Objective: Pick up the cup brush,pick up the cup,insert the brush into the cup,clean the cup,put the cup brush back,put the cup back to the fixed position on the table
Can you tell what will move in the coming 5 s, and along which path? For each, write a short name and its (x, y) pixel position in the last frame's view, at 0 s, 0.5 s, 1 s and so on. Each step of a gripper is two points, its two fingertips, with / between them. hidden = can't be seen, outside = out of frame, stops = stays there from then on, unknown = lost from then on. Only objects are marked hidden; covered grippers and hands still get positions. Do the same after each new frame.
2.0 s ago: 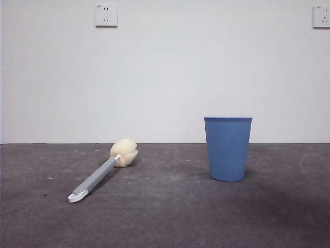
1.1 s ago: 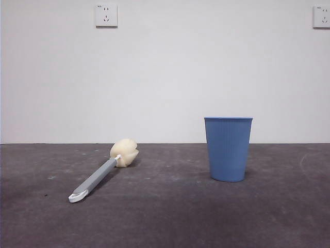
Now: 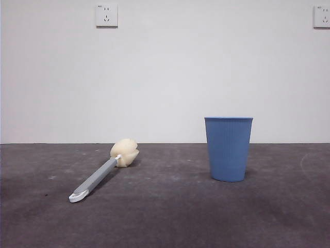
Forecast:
cup brush with grey handle and cream sponge: (105, 168) (105, 168) (105, 168) (105, 168) (108, 122) (76, 35) (72, 39) (70, 42) (70, 42) (71, 46) (82, 85)
blue ribbed cup: (228, 148) (228, 148) (228, 148) (228, 148) (228, 148) (228, 148) (228, 148) (228, 148) (229, 148) (225, 139) (268, 136)
left gripper: outside (49, 116)/(97, 104) (62, 166)/(112, 165) (84, 183)/(103, 187) (78, 133)/(90, 135) (45, 46)/(53, 48) (30, 49)/(38, 51) (25, 52)/(32, 54) (25, 52)/(32, 54) (17, 56)/(23, 57) (1, 89)/(1, 91)
right gripper: outside outside outside outside outside (234, 101)/(285, 118) (208, 145)/(256, 153) (206, 144)/(250, 149) (207, 145)/(244, 150) (204, 138)/(241, 141) (255, 155)/(275, 141)

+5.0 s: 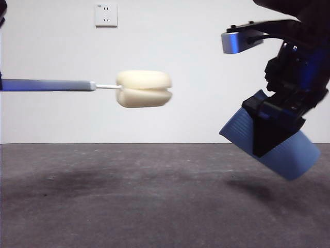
cup brush with grey handle and cream sponge: (82, 87) (109, 94) (126, 125) (118, 134) (125, 125) (133, 132) (108, 126) (97, 104) (104, 126) (108, 163) (108, 164)
blue ribbed cup: (270, 136) (255, 114) (230, 135) (243, 140) (243, 135) (222, 132) (271, 116) (276, 50) (274, 29) (268, 28) (247, 56)
left gripper: (0, 90)/(0, 92) (3, 99)/(7, 101) (52, 125)/(51, 129) (43, 134)/(40, 137) (57, 126)/(55, 129) (78, 136)/(76, 140) (45, 130)/(43, 133) (65, 111)/(71, 114) (79, 136)/(91, 139) (82, 177)/(103, 177) (71, 143)/(107, 137)
right gripper: (257, 156)/(276, 141) (255, 142)/(257, 117) (239, 168)/(231, 135) (251, 171)/(239, 137) (249, 165)/(238, 132) (231, 164)/(221, 131) (268, 142)/(269, 113) (255, 62)/(297, 46) (247, 27)/(300, 28) (241, 25)/(294, 27) (224, 54)/(271, 58)

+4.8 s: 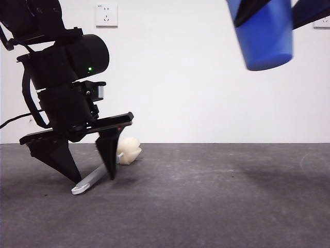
blue ribbed cup: (262, 30) (230, 87) (225, 139) (226, 145) stops
left gripper: (79, 183)/(112, 179) (62, 95)/(100, 85) (31, 32)/(69, 14) (28, 34)/(66, 17) (23, 38)/(62, 20) (20, 43)/(53, 15) (23, 31)/(32, 23) (28, 28)/(34, 25) outside outside outside
right gripper: (236, 26)/(290, 29) (210, 89)/(248, 93) (205, 141)/(241, 143) (207, 151)/(244, 150) (213, 152)/(258, 153) (263, 75)/(310, 87) (323, 10)/(329, 26) (327, 20)/(329, 22) stops

